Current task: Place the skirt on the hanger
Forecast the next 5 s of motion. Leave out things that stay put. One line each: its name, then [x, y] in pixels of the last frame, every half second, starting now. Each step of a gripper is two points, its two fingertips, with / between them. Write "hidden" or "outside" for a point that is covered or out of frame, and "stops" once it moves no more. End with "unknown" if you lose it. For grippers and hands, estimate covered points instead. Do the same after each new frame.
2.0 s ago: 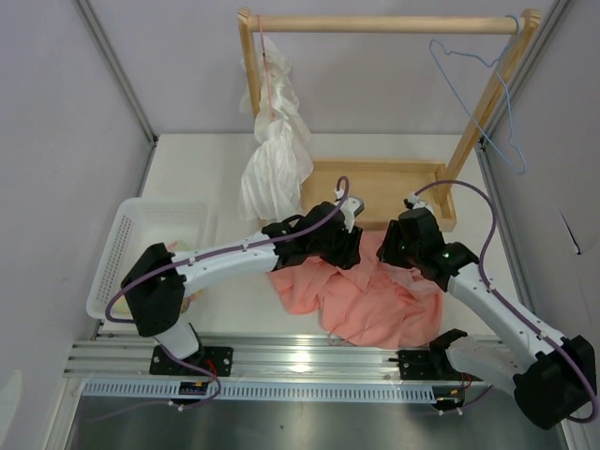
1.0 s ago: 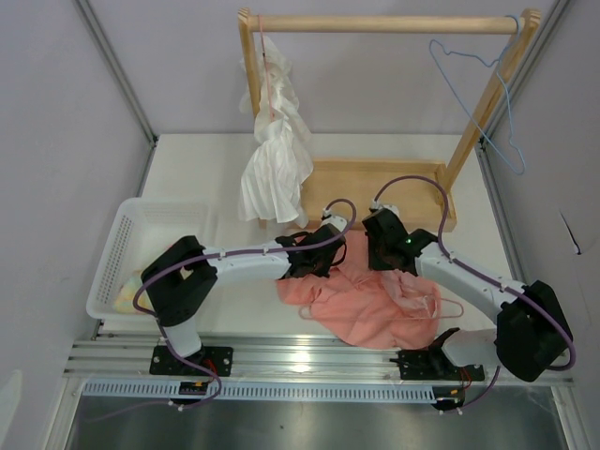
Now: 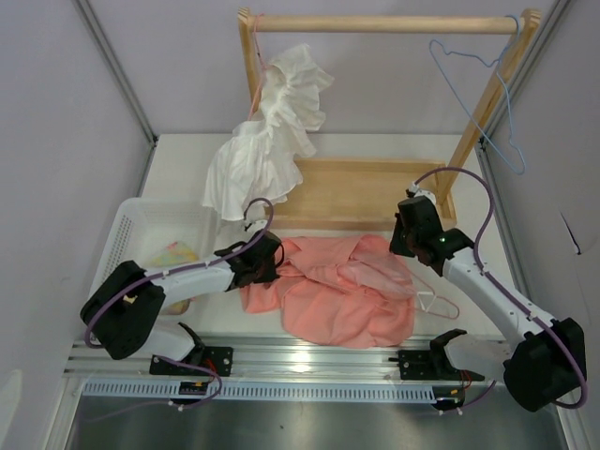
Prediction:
pink wire hanger: [394, 277] [391, 274] [388, 268] [387, 263] [387, 262] [387, 264] [381, 273] [381, 276] [385, 273] [383, 276] [378, 277]
white ruffled skirt: [265, 138] [268, 139] [267, 138] [268, 140] [275, 143] [279, 142] [278, 138] [278, 145] [273, 144] stops
robot's left gripper: [272, 273]/[272, 273] [271, 276]/[271, 276] [290, 263]/[303, 267] [327, 260]/[342, 267] [333, 260]/[348, 268] [314, 268]/[314, 269] [297, 277]/[297, 277] [307, 276]/[307, 276] [303, 279]/[303, 279] [303, 272]/[303, 272] [295, 271]/[300, 270]
robot's right gripper: [393, 244]/[395, 244] [397, 236]/[399, 237] [396, 230]/[398, 231] [403, 228]/[404, 228] [407, 229]/[408, 229] [405, 231]/[407, 232] [393, 237]/[394, 238] [388, 244]/[390, 244] [393, 234]/[394, 234] [392, 239]/[393, 239] [384, 247]/[386, 247]

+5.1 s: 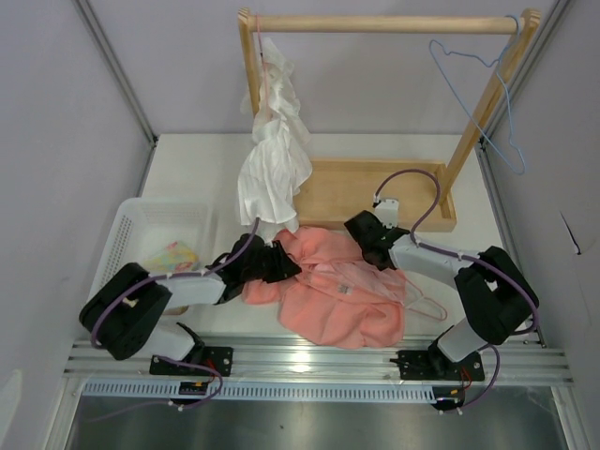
robot's left gripper: [294, 270]/[300, 269] [293, 268]/[297, 269] [311, 275]/[317, 278] [309, 275]/[315, 277] [309, 279]/[316, 282] [313, 277]/[318, 279] [316, 277]/[316, 277] [304, 272]/[304, 272] [294, 266]/[294, 266] [299, 265]/[299, 265] [300, 262]/[300, 262]

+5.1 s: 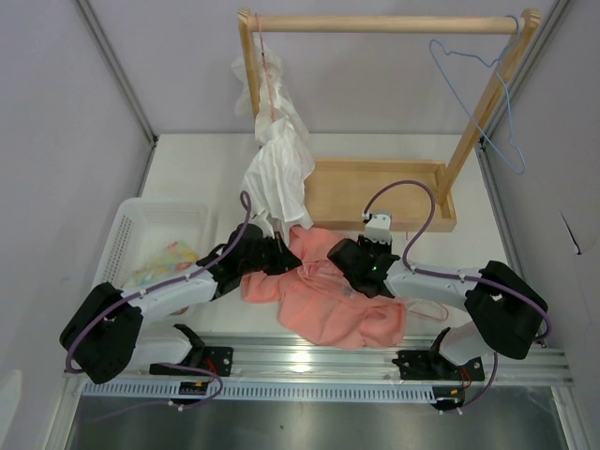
pink skirt: [330, 287] [330, 287] [329, 287] [329, 287] [328, 287] [327, 286] [326, 284] [329, 283] [338, 277] [338, 277] [325, 273]
pink wire hanger: [379, 277] [378, 275] [377, 273] [379, 270] [382, 260] [388, 244] [394, 234] [401, 226] [412, 208] [405, 201] [389, 195]
white ruffled skirt: [277, 143] [277, 141] [277, 140] [279, 138] stops
robot's left gripper: [300, 262]/[300, 262] [302, 266]/[302, 266] [310, 257]/[310, 257] [320, 260]/[320, 260] [321, 250]/[321, 250] [317, 227]/[317, 227] [322, 223]/[322, 223] [333, 217]/[333, 217] [339, 203]/[339, 203] [329, 207]/[329, 207] [307, 193]/[307, 193]
robot's right gripper: [386, 244]/[388, 244] [388, 239]/[390, 239] [382, 240]/[384, 240] [389, 233]/[390, 233] [392, 224]/[394, 224] [400, 217]/[401, 217] [404, 207]/[406, 208] [412, 191]/[414, 191] [431, 171]/[432, 172] [421, 156]/[422, 157] [398, 156]/[400, 156]

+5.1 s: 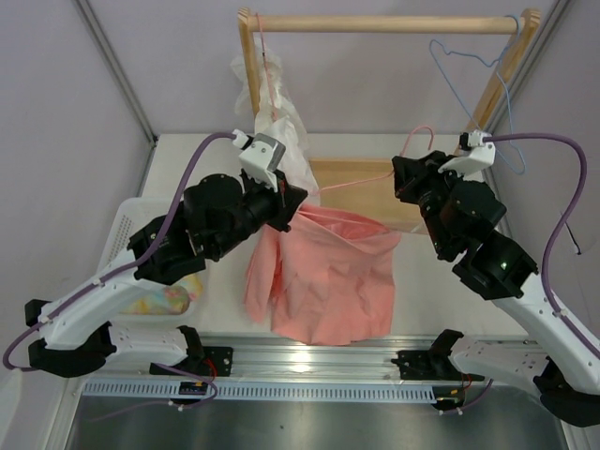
pink skirt: [323, 273] [319, 273] [328, 270] [332, 272] [341, 265] [340, 265] [339, 264] [339, 265] [339, 268] [338, 264] [341, 240]
pink wire hanger: [387, 194] [376, 195] [371, 190] [365, 187] [363, 177] [362, 177] [361, 176] [358, 176] [354, 179] [345, 174] [338, 148]
robot's left gripper: [307, 191]/[307, 191] [319, 192]/[319, 192] [315, 186]/[318, 188] [313, 172]/[321, 181] [357, 161]/[368, 176] [366, 162]/[373, 173] [369, 174]/[369, 174] [350, 146]/[362, 180] [365, 133]/[377, 164] [373, 170]/[373, 170] [361, 132]/[361, 132]
robot's right gripper: [397, 157]/[398, 157] [393, 155]/[394, 155] [382, 154]/[383, 154] [375, 153]/[377, 153] [371, 138]/[373, 138] [368, 136]/[369, 136] [369, 137]/[370, 137] [370, 138]/[371, 138] [367, 142]/[368, 141] [363, 150]/[365, 149] [392, 136]/[432, 143]

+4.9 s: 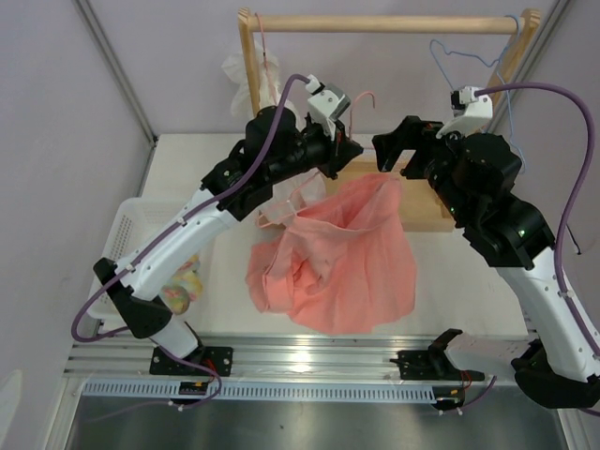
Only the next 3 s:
pink skirt: [337, 260] [347, 200] [347, 187] [336, 181] [330, 184] stops
pink wire hanger: [337, 168] [342, 108] [342, 93] [336, 90] [330, 96] [322, 103] [320, 103]
robot's left gripper: [363, 148]/[363, 148] [350, 73]/[350, 73] [340, 59]/[340, 59] [329, 46]/[329, 46] [338, 69]/[340, 69] [314, 71]/[341, 76] [232, 173]/[255, 181]
robot's right gripper: [376, 136]/[414, 138] [436, 134]/[477, 151] [435, 138]/[474, 156] [432, 147]/[470, 163] [429, 155]/[467, 170] [426, 163]/[465, 177] [401, 199]/[437, 207]

